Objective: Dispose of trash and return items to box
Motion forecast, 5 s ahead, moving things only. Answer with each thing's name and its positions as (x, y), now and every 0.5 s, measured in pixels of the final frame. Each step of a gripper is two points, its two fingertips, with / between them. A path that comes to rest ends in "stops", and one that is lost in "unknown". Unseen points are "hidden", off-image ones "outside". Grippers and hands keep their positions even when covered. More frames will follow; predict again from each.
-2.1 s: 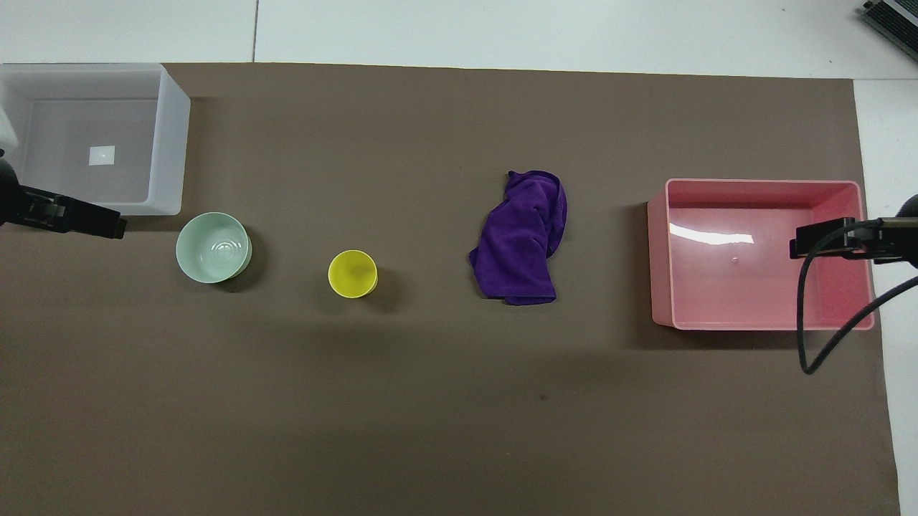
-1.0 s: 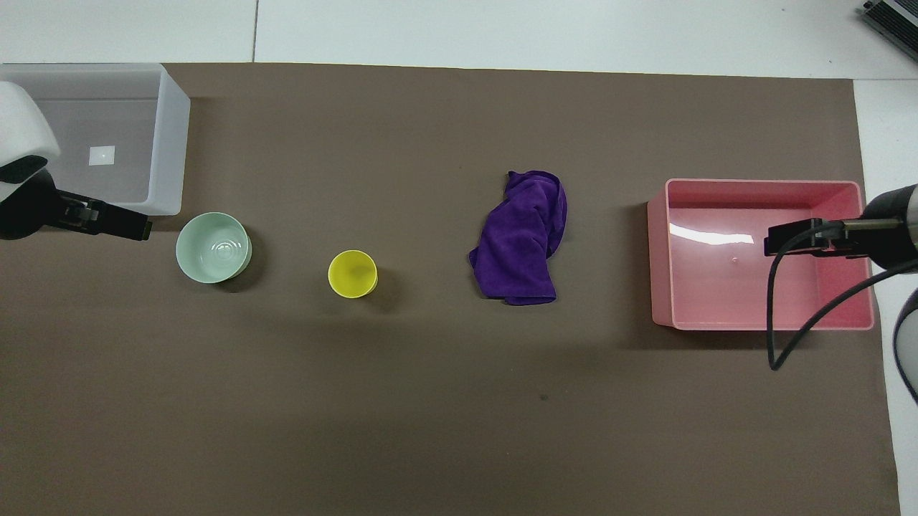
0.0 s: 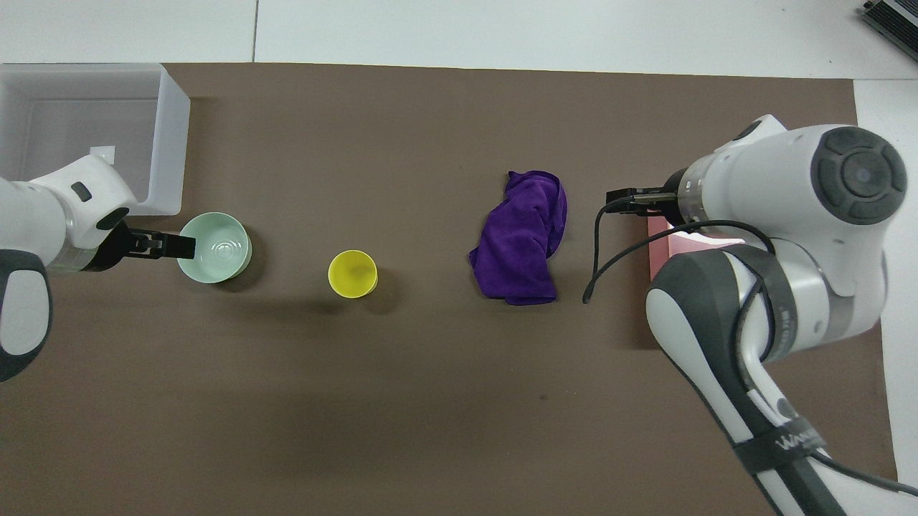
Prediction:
light green bowl: (214, 248) (214, 248) (214, 248) (211, 247) (193, 212) (148, 157) (97, 118) (72, 115) (90, 133) stops
purple cloth: (519, 239) (519, 239) (519, 239) (519, 239) (519, 239) (523, 240) (542, 239) (588, 235) (632, 236) (719, 242) (757, 254)
robot's left gripper: (191, 249)/(129, 245) (202, 242)/(147, 242) (208, 248)/(158, 251) (194, 248)/(183, 249) (168, 220)/(166, 220) (131, 173)/(129, 174) (61, 120)/(59, 121) (47, 128)/(45, 128) (64, 146)/(62, 146) (72, 140)/(43, 148) (111, 117)/(52, 122)
robot's right gripper: (679, 206)/(618, 205) (600, 197)/(548, 196) (555, 206)/(506, 209) (547, 213)/(501, 216) (525, 218)/(517, 219) (536, 220)/(535, 220) (560, 221)/(559, 221) (598, 216)/(596, 216) (661, 216)/(660, 216) (779, 217)/(777, 217) (824, 247)/(822, 248)

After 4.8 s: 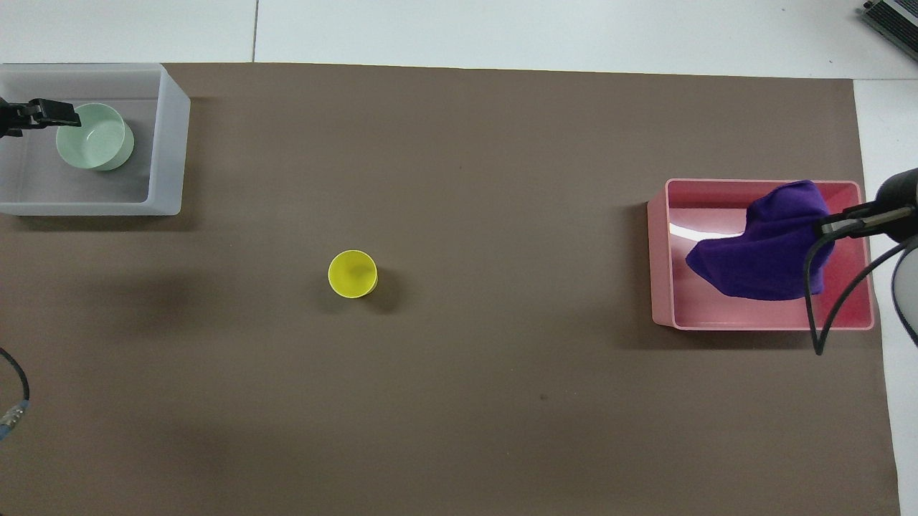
yellow cup: (353, 274) (353, 274) (353, 274) (353, 274) (332, 259) (264, 215) (131, 163) (69, 137) stops
purple cloth: (766, 247) (748, 262) (730, 266) stops
robot's left gripper: (75, 120)/(21, 129) (210, 151)/(153, 145) (338, 239)/(289, 220) (355, 274)/(316, 255) (336, 259)/(335, 258) (245, 206)/(244, 206) (92, 163)/(90, 163) (39, 139)/(38, 139) (57, 142)/(55, 143) (65, 139)/(44, 143) (78, 112)/(21, 118)
robot's right gripper: (822, 229)/(821, 230) (804, 253)/(803, 253) (761, 259)/(759, 259) (749, 256)/(748, 257) (767, 246)/(735, 249) (747, 238)/(692, 237) (786, 245)/(723, 239) (838, 254)/(766, 246) (902, 256)/(821, 245) (917, 259)/(837, 245) (908, 258)/(828, 246)

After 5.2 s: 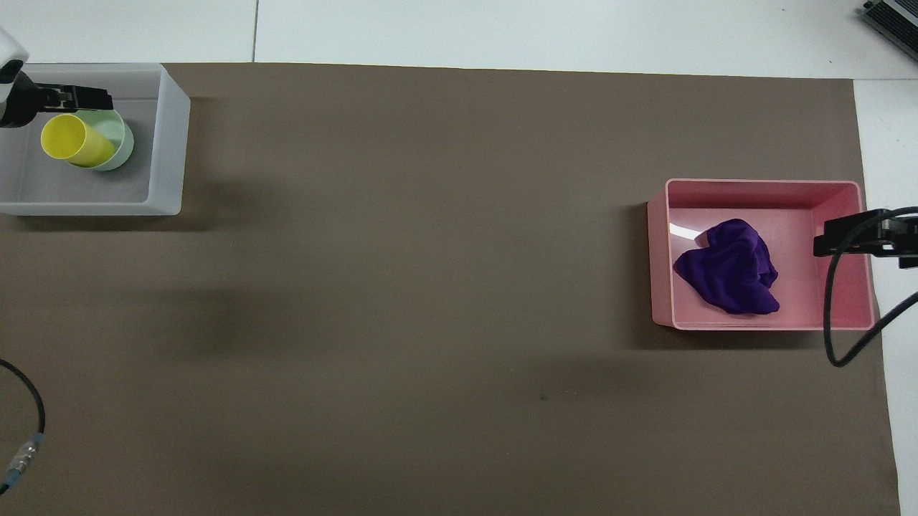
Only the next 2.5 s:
robot's left gripper: (108, 103)/(48, 104) (178, 137)/(114, 126) (125, 194)/(51, 179) (117, 227)/(41, 209) (111, 233)/(32, 218) (105, 231)/(26, 220)

